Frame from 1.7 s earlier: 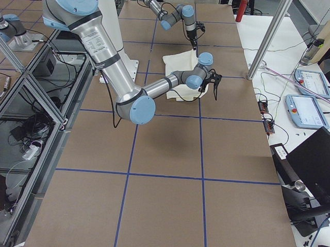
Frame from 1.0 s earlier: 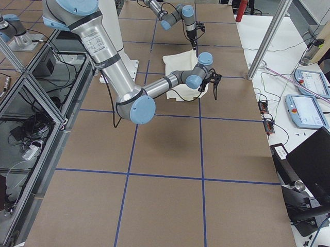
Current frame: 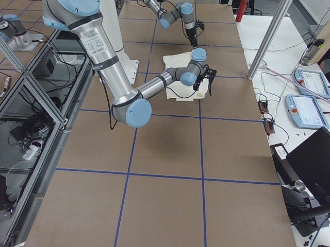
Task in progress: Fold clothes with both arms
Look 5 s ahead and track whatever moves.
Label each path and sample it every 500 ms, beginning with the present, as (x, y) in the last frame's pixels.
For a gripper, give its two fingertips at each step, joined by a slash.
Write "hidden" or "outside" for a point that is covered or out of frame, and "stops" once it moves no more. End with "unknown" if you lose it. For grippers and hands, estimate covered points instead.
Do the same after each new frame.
cream folded shirt: (186, 76) (186, 76) (186, 76) (186, 76) (186, 76) (181, 79) (171, 85) (160, 91) stops
robot's left gripper: (192, 46)/(195, 50) (192, 44)/(195, 49) (191, 44)/(195, 48) (191, 44)/(195, 48) (191, 44)/(195, 49) (191, 44)/(194, 49) (191, 44)/(195, 49) (191, 44)/(194, 49) (185, 47)/(188, 51) (167, 56)/(171, 60) (156, 63)/(159, 65)
robot's right gripper: (201, 82)/(197, 90) (185, 86)/(180, 97) (176, 91)/(171, 100) (172, 93)/(170, 99) (171, 94)/(170, 96) (167, 95)/(167, 95) (146, 98)/(145, 98) (128, 102)/(127, 102) (137, 94)/(134, 100) (155, 84)/(150, 94) (159, 83)/(154, 94)

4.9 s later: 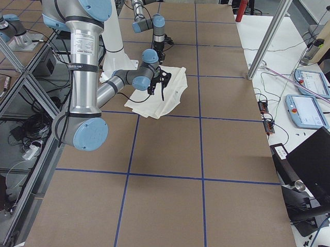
cream folded shirt: (159, 91) (159, 91) (159, 91) (159, 91) (159, 91) (159, 90) (160, 88) (161, 85) (171, 81) (180, 78) (184, 77)
robot's left gripper: (158, 62)/(161, 65) (153, 64)/(155, 66) (152, 64)/(155, 66) (152, 64)/(154, 66) (151, 65)/(154, 67) (153, 66)/(153, 66) (154, 63)/(154, 63) (163, 56)/(163, 56) (181, 57)/(181, 57) (198, 58)/(198, 58) (211, 63)/(211, 63)
robot's right gripper: (159, 83)/(153, 94) (160, 83)/(155, 94) (160, 83)/(155, 94) (161, 84)/(155, 94) (161, 84)/(155, 95) (161, 84)/(156, 95) (162, 84)/(156, 95) (162, 85)/(157, 96) (165, 85)/(159, 96) (167, 87)/(161, 97) (167, 87)/(161, 98)

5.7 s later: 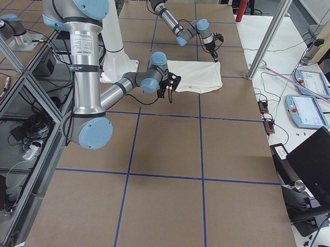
robot's left gripper: (216, 62)/(216, 62) (216, 60)/(216, 61) (209, 55)/(212, 58) (200, 46)/(202, 50) (196, 45)/(198, 49) (196, 45)/(198, 49) (196, 45)/(197, 49) (195, 46)/(197, 50) (195, 46)/(197, 50) (194, 47)/(196, 51) (193, 48)/(194, 52)
robot's right gripper: (169, 87)/(163, 97) (171, 85)/(165, 96) (172, 80)/(167, 90) (168, 72)/(165, 81) (162, 72)/(161, 80) (162, 74)/(161, 81) (161, 77)/(160, 83) (160, 79)/(159, 84) (160, 79)/(159, 85) (161, 81)/(160, 86) (163, 84)/(162, 89)

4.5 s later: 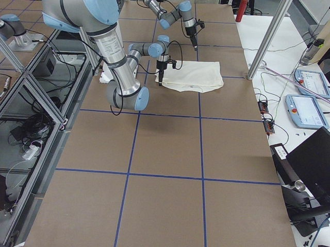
robot's left gripper: (194, 47)/(196, 51) (193, 48)/(194, 52) (192, 49)/(194, 52) (189, 51)/(192, 54) (173, 54)/(177, 57) (159, 56)/(164, 60) (159, 58)/(163, 62) stops
robot's right gripper: (161, 81)/(160, 86) (163, 84)/(162, 89) (163, 87)/(162, 93) (168, 77)/(167, 84) (167, 64)/(167, 73) (165, 60)/(164, 69) stops

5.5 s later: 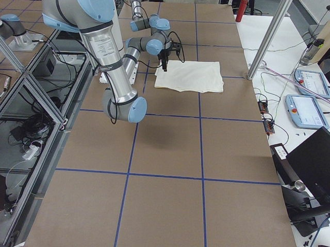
robot's right gripper: (167, 62)/(165, 71) (167, 62)/(166, 71) (166, 63)/(164, 72) (160, 65)/(155, 73) (160, 72)/(155, 80) (162, 77)/(158, 85) (163, 79)/(160, 87) (164, 81)/(160, 88) (164, 82)/(160, 89) (163, 83)/(161, 88) (163, 84)/(162, 85)

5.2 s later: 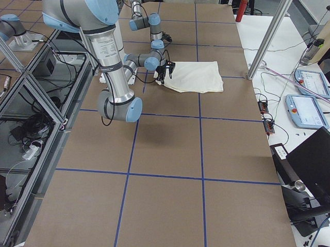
cream folded shirt: (189, 76) (183, 75) (177, 73) (177, 73) (179, 73) (182, 73) (186, 73) (189, 73) (192, 74) stops
robot's left gripper: (160, 62)/(161, 62) (159, 61)/(159, 61) (147, 59)/(147, 59) (141, 56)/(141, 56) (152, 54)/(152, 54) (168, 51)/(168, 51) (178, 50)/(179, 50) (186, 51)/(186, 51) (191, 52)/(191, 52) (193, 53)/(193, 54) (194, 52)/(196, 53)
robot's right gripper: (163, 83)/(163, 84) (163, 81)/(163, 82) (155, 76)/(155, 77) (150, 76)/(150, 76) (160, 76)/(160, 76) (176, 73)/(176, 73) (189, 72)/(189, 72) (195, 71)/(195, 72) (198, 74)/(198, 74) (199, 73)/(199, 73) (203, 70)/(200, 76)

